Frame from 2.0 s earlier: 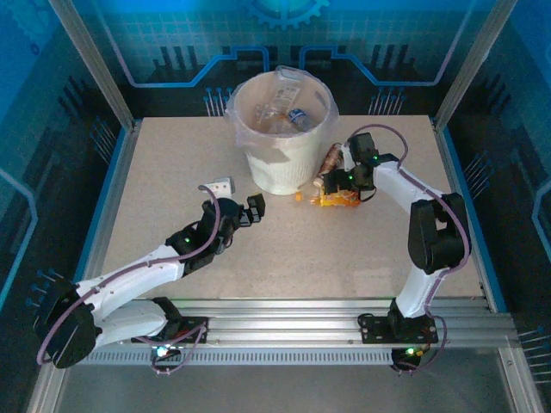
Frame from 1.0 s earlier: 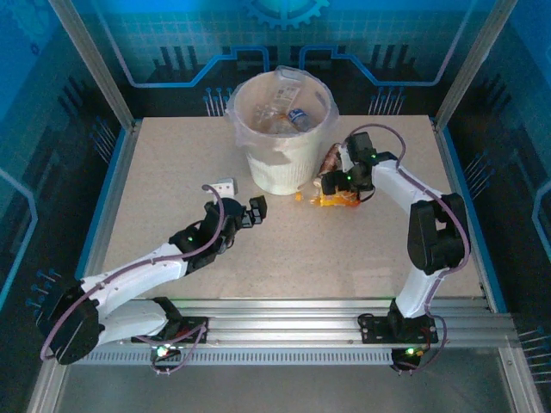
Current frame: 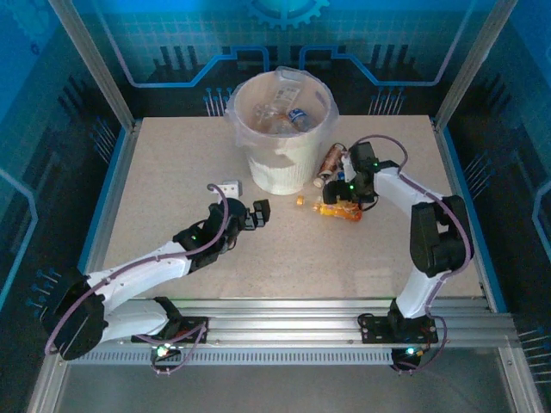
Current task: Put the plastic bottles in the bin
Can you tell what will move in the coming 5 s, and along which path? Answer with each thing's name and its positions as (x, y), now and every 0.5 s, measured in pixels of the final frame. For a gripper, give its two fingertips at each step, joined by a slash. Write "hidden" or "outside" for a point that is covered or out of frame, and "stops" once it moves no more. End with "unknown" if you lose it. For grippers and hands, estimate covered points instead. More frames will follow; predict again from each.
orange-label plastic bottle: (332, 207) (329, 220) (323, 227) (322, 229) (334, 209) (328, 195) (319, 185) (314, 180) (308, 178) (301, 159) (276, 97)
robot's left gripper: (231, 203)/(262, 201) (236, 205)/(266, 204) (238, 204)/(268, 203) (238, 204)/(268, 204) (235, 200)/(265, 199) (270, 164)/(290, 167) (298, 147)/(311, 152) (299, 145)/(310, 149) (297, 141)/(307, 144) (293, 126)/(300, 128) (261, 54)/(271, 58)
robot's right gripper: (328, 199)/(353, 198) (321, 219)/(347, 219) (310, 233)/(336, 232) (311, 235)/(329, 234) (325, 217)/(338, 215) (321, 196)/(332, 191) (310, 193)/(321, 186) (304, 188)/(314, 180) (297, 188)/(307, 180) (291, 186)/(318, 166) (312, 176)/(345, 161)

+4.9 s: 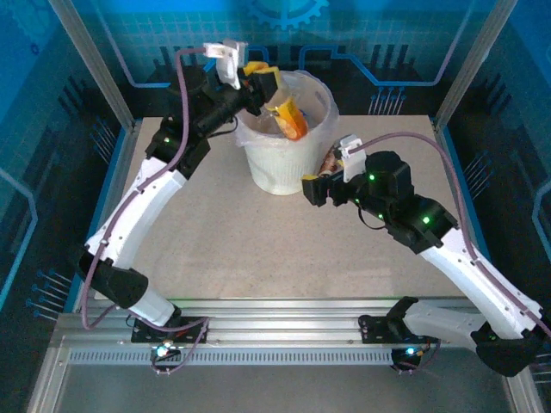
orange-label plastic bottle: (281, 105) (259, 67) (261, 83) (268, 106) (272, 116) (274, 115) (274, 112) stops
robot's left gripper: (267, 67)/(276, 70) (252, 33)/(263, 37) (258, 50)/(268, 56) (278, 70)/(291, 83) (289, 88)/(304, 106) (276, 83)/(302, 102) (225, 102)/(260, 112) (214, 145)/(246, 146) (214, 157)/(245, 156) (214, 163)/(245, 161) (214, 163)/(245, 162)
robot's right gripper: (306, 177)/(338, 161) (330, 179)/(366, 172) (344, 182)/(380, 180) (347, 183)/(383, 182) (350, 182)/(386, 183) (364, 169)/(398, 177) (354, 143)/(382, 151) (337, 147)/(361, 155) (325, 154)/(348, 162) (325, 158)/(340, 164) (327, 150)/(340, 157)

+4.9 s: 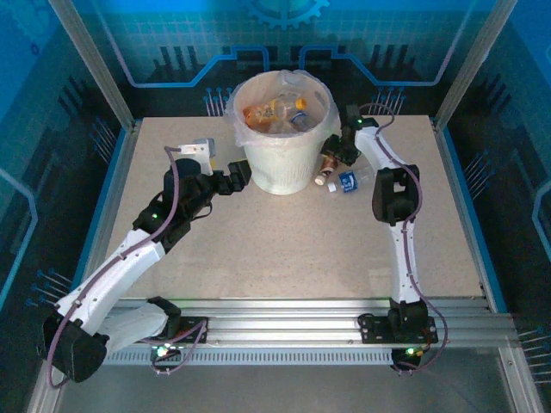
brown plastic bottle: (331, 162) (336, 152) (342, 143) (342, 136) (324, 135) (313, 128) (271, 94) (255, 80) (254, 76) (254, 94) (253, 93)
robot's left gripper: (214, 163)/(245, 162) (214, 164)/(244, 162) (224, 153)/(254, 153) (272, 140)/(295, 147) (305, 144)/(324, 159) (310, 147)/(315, 152) (265, 121)/(273, 124) (246, 98)/(255, 101) (245, 97)/(254, 100) (241, 95)/(258, 102) (241, 88)/(258, 94)
robot's right gripper: (325, 155)/(339, 161) (346, 111)/(361, 118) (348, 114)/(365, 120) (338, 119)/(355, 123) (314, 122)/(330, 125) (307, 116)/(323, 119) (318, 105)/(350, 108) (340, 116)/(374, 121) (339, 125)/(374, 129) (340, 125)/(375, 129) (343, 136)/(378, 142)

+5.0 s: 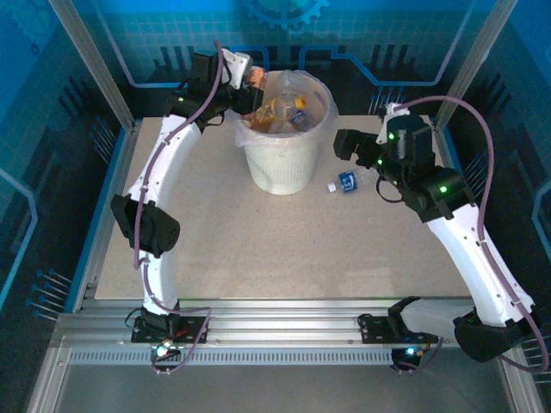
clear bottle with blue label: (354, 179) (354, 179) (354, 179) (354, 179) (354, 179) (353, 177) (352, 177) (347, 147) (342, 118) (333, 99) (318, 98)
robot's left gripper: (241, 89)/(258, 95) (235, 62)/(247, 59) (249, 72)/(258, 70) (236, 67)/(257, 61) (217, 63)/(241, 56) (209, 87)/(233, 84) (191, 115)/(218, 111) (175, 139)/(204, 132) (174, 152)/(203, 145) (173, 155)/(202, 148) (174, 158)/(203, 151)
robot's right gripper: (343, 135)/(378, 141) (362, 166)/(395, 178) (360, 173)/(388, 188) (355, 172)/(380, 188) (350, 170)/(372, 187) (345, 165)/(367, 181) (345, 169)/(364, 180) (349, 172)/(361, 178) (342, 116)/(358, 121) (318, 90)/(333, 95) (307, 89)/(326, 97)

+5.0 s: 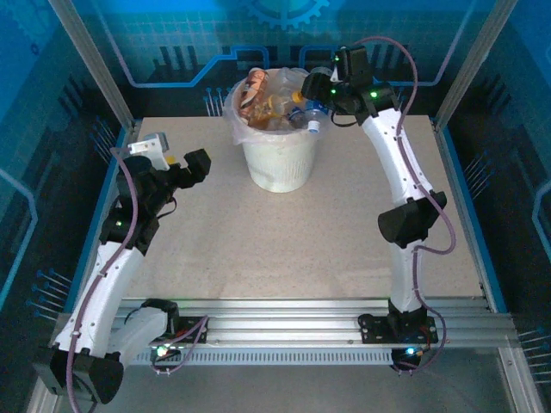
clear bottle with blue label: (318, 98) (315, 98) (314, 99) (314, 99) (307, 100) (306, 99) (306, 98) (307, 99) (304, 105) (301, 111) (301, 111)
robot's right gripper: (307, 89)/(326, 97) (300, 89)/(327, 99) (299, 91)/(329, 97) (310, 91)/(324, 94) (300, 96)/(311, 100) (302, 93)/(315, 96) (308, 69)/(323, 71) (306, 73)/(319, 74) (304, 91)/(316, 91) (295, 115)/(309, 115) (309, 122)/(334, 121)

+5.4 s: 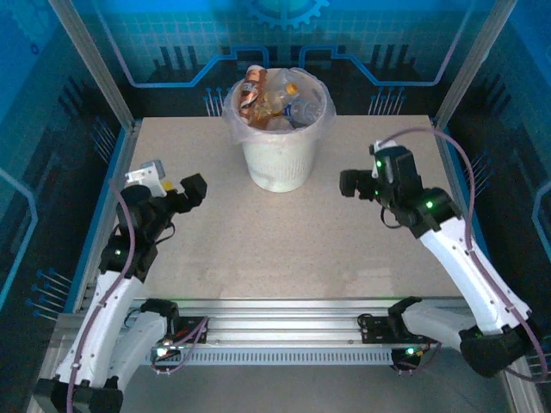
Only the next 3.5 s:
robot's left gripper: (171, 183)/(199, 175) (170, 211)/(198, 203) (171, 205)/(202, 202) (178, 200)/(207, 199) (178, 190)/(206, 190) (180, 192)/(208, 192) stops
robot's right gripper: (348, 176)/(383, 176) (366, 209)/(399, 211) (368, 206)/(401, 207) (364, 197)/(394, 196) (363, 194)/(393, 193) (356, 195)/(385, 192) (355, 192)/(383, 187) (358, 190)/(387, 187)

